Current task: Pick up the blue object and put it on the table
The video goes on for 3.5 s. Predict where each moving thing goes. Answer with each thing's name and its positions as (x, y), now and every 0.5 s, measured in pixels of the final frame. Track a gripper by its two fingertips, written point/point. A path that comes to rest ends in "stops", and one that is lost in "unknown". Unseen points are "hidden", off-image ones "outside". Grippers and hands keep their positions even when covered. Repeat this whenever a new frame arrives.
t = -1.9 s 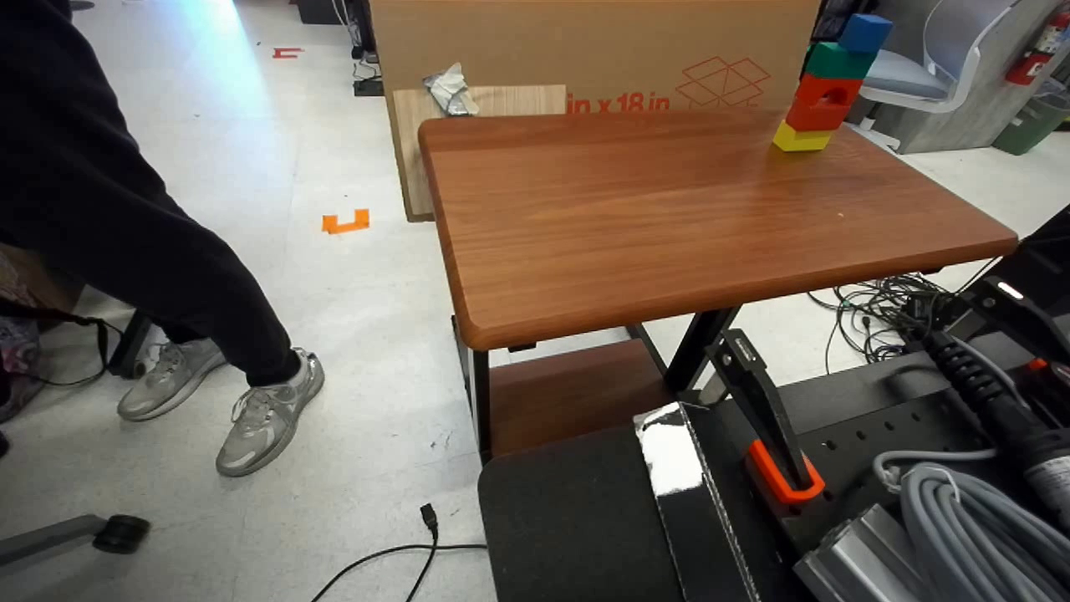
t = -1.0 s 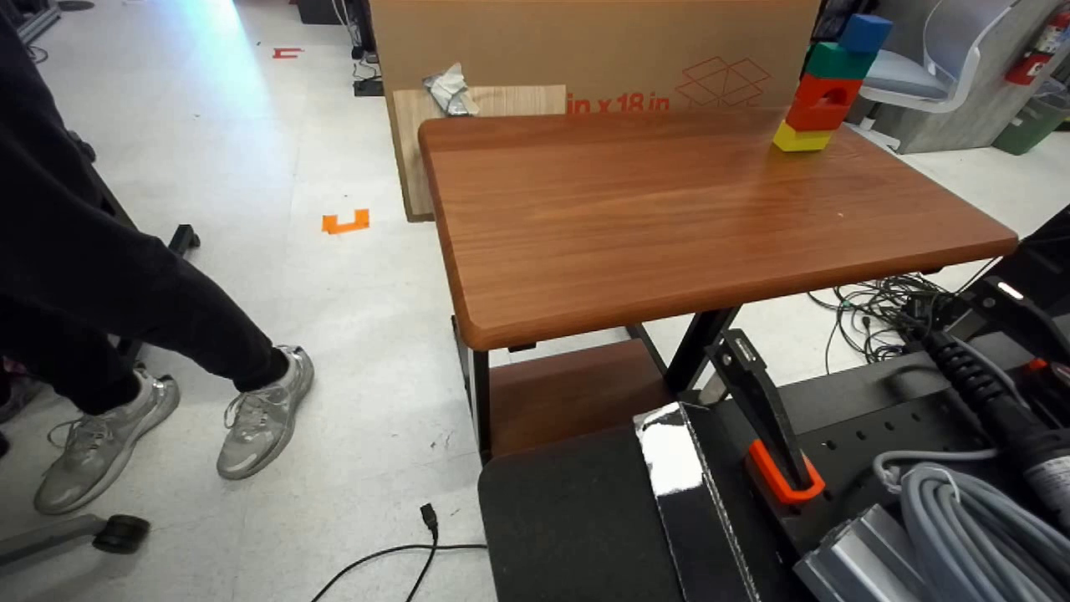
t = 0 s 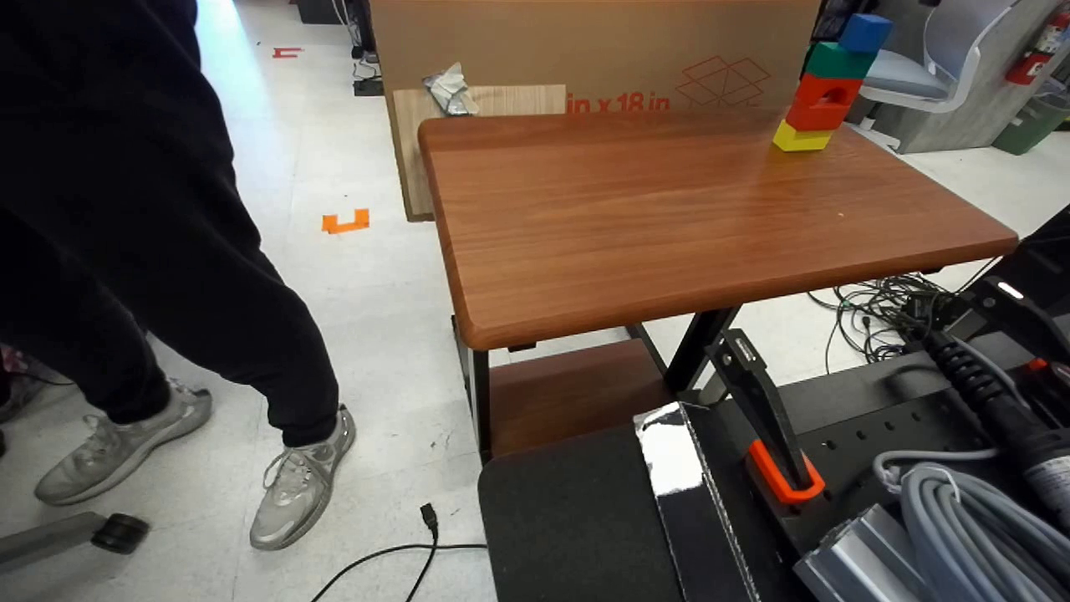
blue block: (864, 33) (864, 33) (866, 9) hidden (826, 12) (800, 91) (773, 169) (752, 232)
black robot gripper: outside (849, 35)/(899, 30) outside outside outside outside outside (729, 231)/(777, 217)

